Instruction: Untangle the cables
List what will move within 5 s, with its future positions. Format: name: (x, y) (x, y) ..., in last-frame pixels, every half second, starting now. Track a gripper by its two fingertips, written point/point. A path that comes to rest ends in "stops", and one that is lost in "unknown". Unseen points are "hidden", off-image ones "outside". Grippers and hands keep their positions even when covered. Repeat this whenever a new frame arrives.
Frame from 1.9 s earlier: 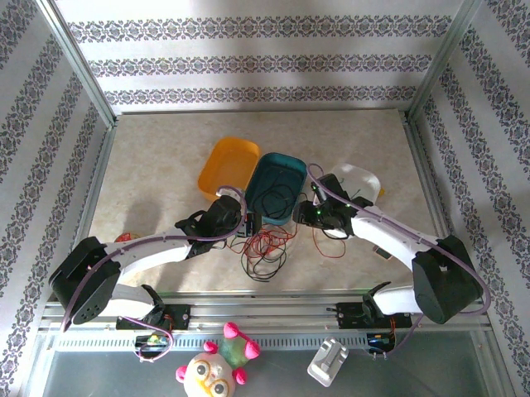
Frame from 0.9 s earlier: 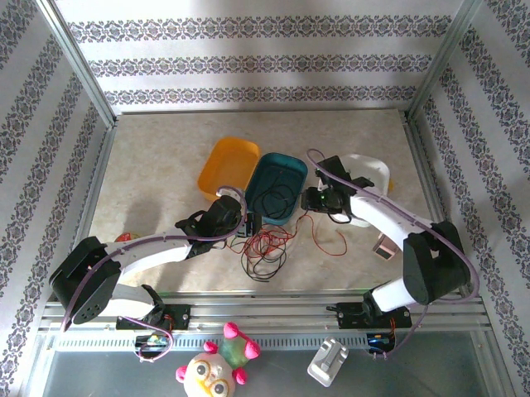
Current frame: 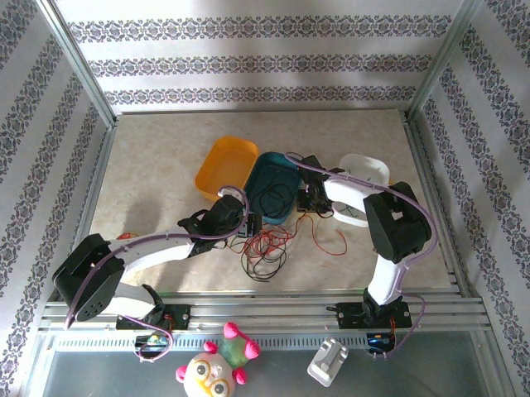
black cable: (259, 257) (259, 257) (259, 257) (259, 257) (260, 257) (261, 255) (266, 214) (277, 164) (276, 178) (276, 189) (275, 189)
robot's left gripper: (236, 217)/(257, 220) (237, 217)/(258, 220) (229, 216)/(250, 217) (221, 221)/(243, 225) (227, 239)/(243, 249) (238, 242)/(238, 242) (239, 193)/(240, 193) (251, 150)/(251, 150) (258, 164)/(258, 164) (242, 180)/(265, 182) (227, 198)/(251, 199)
robot's right gripper: (303, 208)/(314, 209) (311, 200)/(311, 200) (303, 173)/(304, 173) (277, 185)/(287, 186) (293, 204)/(303, 206) (297, 207)/(307, 209) (306, 203)/(317, 206) (315, 206)/(326, 210) (324, 209)/(335, 214) (292, 236)/(303, 236) (275, 254)/(285, 252)

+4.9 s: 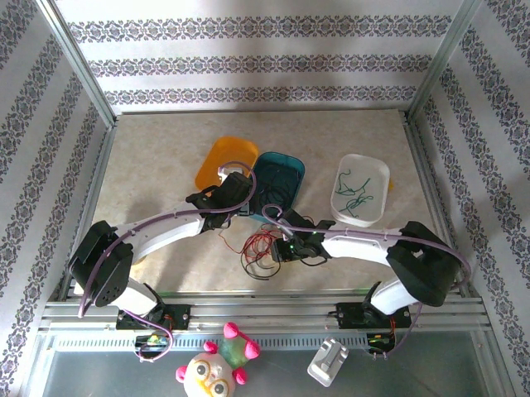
black cable: (262, 263) (262, 263) (275, 255) (288, 247) (299, 237) (304, 223) (307, 163) (295, 144) (280, 173) (275, 186) (274, 189)
red cable: (263, 244) (263, 244) (265, 244) (267, 244) (274, 245) (289, 247) stops
red cable: (265, 242) (265, 242) (267, 242) (269, 242) (276, 243) (290, 245) stops
robot's left gripper: (228, 198)/(251, 199) (226, 198)/(249, 198) (224, 198)/(247, 198) (223, 199)/(246, 199) (220, 199)/(244, 197) (225, 199)/(249, 199) (218, 203)/(242, 202) (214, 202)/(238, 200) (214, 202)/(239, 200) (221, 203)/(245, 205) (263, 233)/(279, 249)
robot's right gripper: (275, 254)/(285, 252) (269, 252)/(279, 248) (273, 264)/(281, 260) (296, 248)/(296, 248) (363, 225)/(363, 225) (337, 207)/(337, 207) (331, 135)/(332, 135) (313, 115)/(313, 115) (292, 148)/(292, 148) (284, 176)/(294, 178) (317, 182)/(329, 186)

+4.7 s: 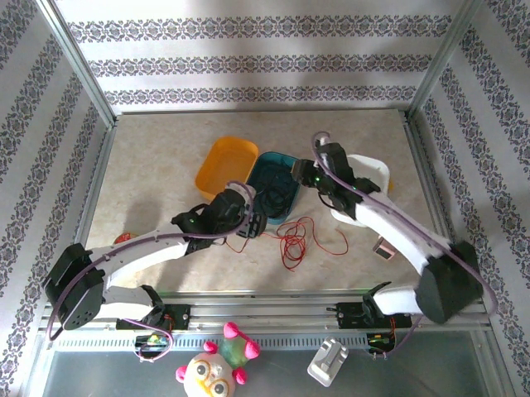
red cable: (286, 237) (286, 237) (287, 237) (287, 236) (271, 227) (256, 206) (243, 177) (223, 145) (220, 138) (229, 148) (238, 158)
red cable: (292, 246) (292, 246) (292, 246) (292, 246) (277, 248) (260, 250) (254, 250) stops
red cable: (293, 245) (293, 245) (293, 245) (293, 245) (279, 250) (263, 255) (258, 256) stops
robot's left gripper: (240, 211)/(262, 219) (256, 230)/(273, 246) (234, 244)/(250, 260) (238, 253)/(238, 253) (229, 214)/(229, 214) (218, 174)/(218, 174) (213, 151)/(213, 151) (187, 120)/(187, 120) (176, 92)/(176, 92) (214, 133)/(214, 133) (213, 158)/(213, 158)
robot's right gripper: (297, 167)/(308, 170) (321, 193)/(332, 196) (323, 195)/(334, 199) (323, 195)/(335, 199) (330, 194)/(342, 199) (331, 196)/(342, 201) (324, 199)/(336, 204) (328, 199)/(339, 204) (329, 200)/(341, 205) (330, 207)/(342, 212) (329, 210)/(340, 215)

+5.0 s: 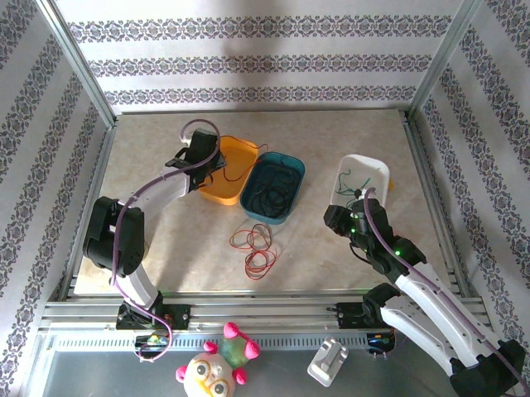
red cable: (238, 158) (236, 161) (234, 165) (233, 168) stops
red cable: (254, 250) (254, 250) (254, 250) (254, 250) (254, 250) (253, 251) (253, 254) (283, 235) (291, 216) (291, 210) (290, 210)
red cable: (258, 256) (258, 256) (258, 256) (258, 256) (258, 256) (257, 257) (256, 259) (288, 230) (298, 204) (295, 197) (296, 198)
robot's left gripper: (213, 158)/(213, 158) (190, 160)/(190, 160) (213, 161)/(213, 161) (228, 165)/(238, 160) (221, 176)/(245, 174) (225, 219)/(248, 226) (233, 234)/(254, 242) (237, 240)/(256, 250) (237, 240)/(256, 249) (246, 228)/(262, 241) (270, 223)/(283, 236)
robot's right gripper: (329, 210)/(340, 215) (324, 213)/(335, 217) (324, 213)/(335, 217) (320, 220)/(331, 224) (297, 238)/(309, 239) (261, 250)/(272, 247) (270, 250)/(270, 250) (294, 224)/(294, 224) (328, 186)/(329, 186) (312, 181)/(312, 181) (316, 184)/(317, 184)

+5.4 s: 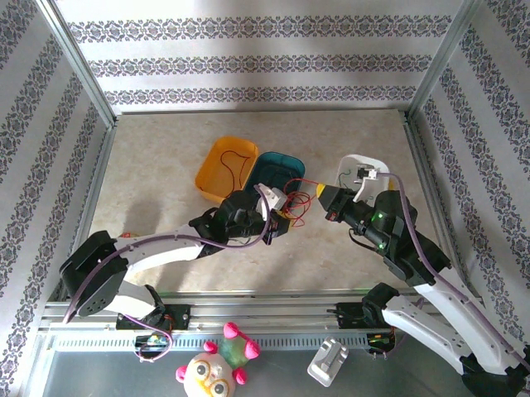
red cable: (294, 209) (305, 216) (273, 199) (245, 187) (232, 191) (220, 191) (220, 180) (217, 141) (227, 168) stops
red cable: (299, 198) (343, 196) (335, 201) (322, 208) (314, 218) (320, 219) (310, 206) stops
robot's left gripper: (292, 221)/(293, 221) (274, 226)/(275, 227) (215, 188)/(216, 188) (201, 177)/(201, 177) (195, 168)/(195, 168) (205, 169)/(206, 169) (199, 161)/(199, 161) (191, 105)/(191, 105) (216, 144)/(217, 143) (207, 154)/(231, 152) (216, 174)/(241, 174)
robot's right gripper: (318, 187)/(318, 187) (367, 188)/(367, 188) (372, 193)/(372, 193) (342, 196)/(342, 196) (332, 204)/(333, 204) (329, 228)/(341, 237) (321, 227)/(334, 236) (323, 223)/(334, 232) (321, 225)/(334, 234) (310, 230)/(324, 237) (306, 236)/(321, 243)

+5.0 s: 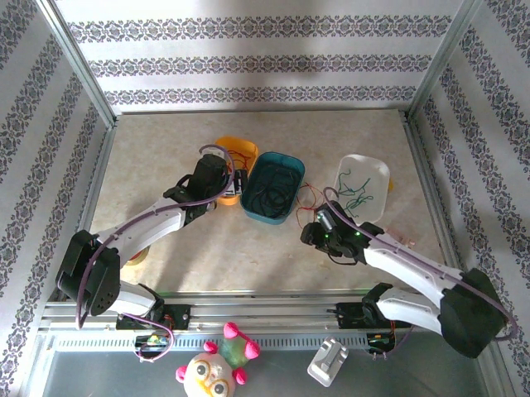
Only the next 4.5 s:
red cable: (310, 206) (310, 206) (310, 206) (310, 206) (308, 206) (300, 203) (288, 197) (277, 188) (266, 167) (286, 155)
robot's left gripper: (215, 174)/(240, 174) (206, 171)/(232, 169) (205, 174)/(231, 171) (204, 175)/(230, 172) (204, 176)/(230, 173) (203, 177)/(229, 174) (203, 178)/(229, 174) (191, 184)/(218, 180) (177, 187)/(204, 180) (181, 184)/(208, 178)
robot's right gripper: (306, 236)/(321, 243) (303, 231)/(318, 238) (300, 232)/(316, 237) (299, 216)/(314, 220) (305, 219)/(318, 221) (319, 218)/(320, 218) (324, 191)/(326, 192) (264, 162)/(265, 162) (256, 134)/(257, 134) (299, 122)/(301, 122)

